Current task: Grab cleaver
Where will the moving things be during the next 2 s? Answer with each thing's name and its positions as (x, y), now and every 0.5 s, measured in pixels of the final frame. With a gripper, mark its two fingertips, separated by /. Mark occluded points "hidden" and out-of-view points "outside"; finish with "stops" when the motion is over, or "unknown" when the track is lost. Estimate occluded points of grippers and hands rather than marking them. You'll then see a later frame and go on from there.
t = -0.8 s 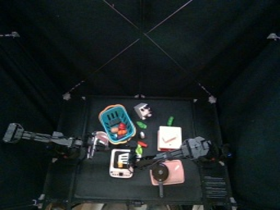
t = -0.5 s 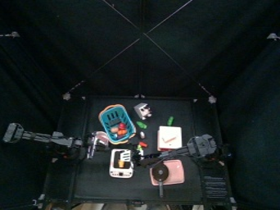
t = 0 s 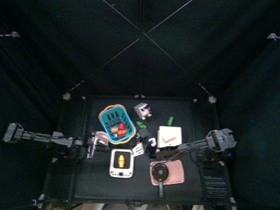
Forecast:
white slotted spatula: (144, 147) (149, 128) (153, 113) (150, 113) (148, 113)
left gripper: (110, 149)/(110, 148) (110, 144)/(110, 143) (110, 140)/(110, 139) stops
right gripper: (146, 149)/(145, 145) (150, 130)/(150, 127) (153, 115)/(154, 112) (151, 115)/(151, 112) (148, 115)/(149, 112)

